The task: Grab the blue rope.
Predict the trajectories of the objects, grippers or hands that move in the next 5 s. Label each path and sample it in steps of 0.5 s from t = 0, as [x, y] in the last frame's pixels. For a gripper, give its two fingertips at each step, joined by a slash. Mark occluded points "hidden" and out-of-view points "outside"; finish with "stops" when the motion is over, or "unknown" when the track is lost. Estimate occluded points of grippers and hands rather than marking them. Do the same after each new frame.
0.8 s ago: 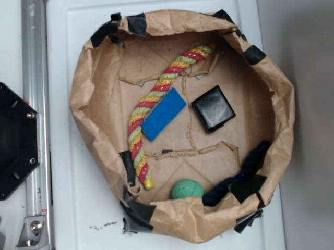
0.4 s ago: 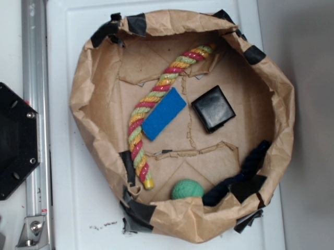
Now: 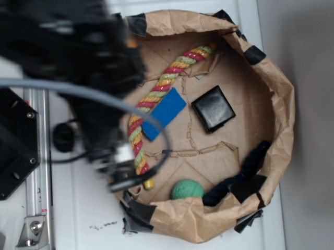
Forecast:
dark blue rope: [230, 183] [230, 183] hidden hidden [222, 208] [218, 211] [211, 198] [197, 191] [194, 190] stops
green ball: [187, 194] [187, 194] [199, 195] [210, 194] [208, 194] hidden [183, 194] [177, 179] [176, 176] [175, 176] hidden
black square box: [213, 109] hidden hidden hidden hidden hidden [217, 120] [217, 120] [217, 120] hidden hidden
multicolored rope: [157, 103] [157, 103] [157, 105] [159, 109] [159, 112] [158, 118] [154, 110] stops
blue sponge: [164, 114] [164, 114] [165, 115] hidden hidden hidden [164, 122] hidden [160, 124] stops
brown paper bag: [183, 125] [183, 125] [188, 124] [188, 127] [188, 129] [187, 133] [185, 131] stops
black robot gripper: [97, 102]/[119, 99] [175, 125]/[200, 114] [208, 160]/[232, 145] [209, 190]/[236, 176] [206, 206]/[230, 195] [199, 211]/[214, 204] [164, 195]/[175, 195] [149, 152]/[175, 152] [160, 131]/[192, 129] [206, 150]/[236, 138] [214, 180]/[243, 165]

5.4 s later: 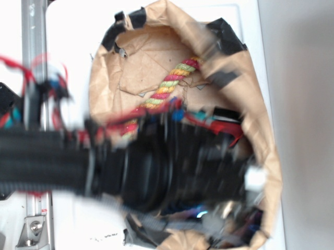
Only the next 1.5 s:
dark blue rope: [194, 194] [190, 196] [183, 180] [172, 139]
black robot gripper: [209, 201]/[237, 187] [197, 199]/[216, 191] [182, 181]/[194, 177] [161, 139]/[172, 138]

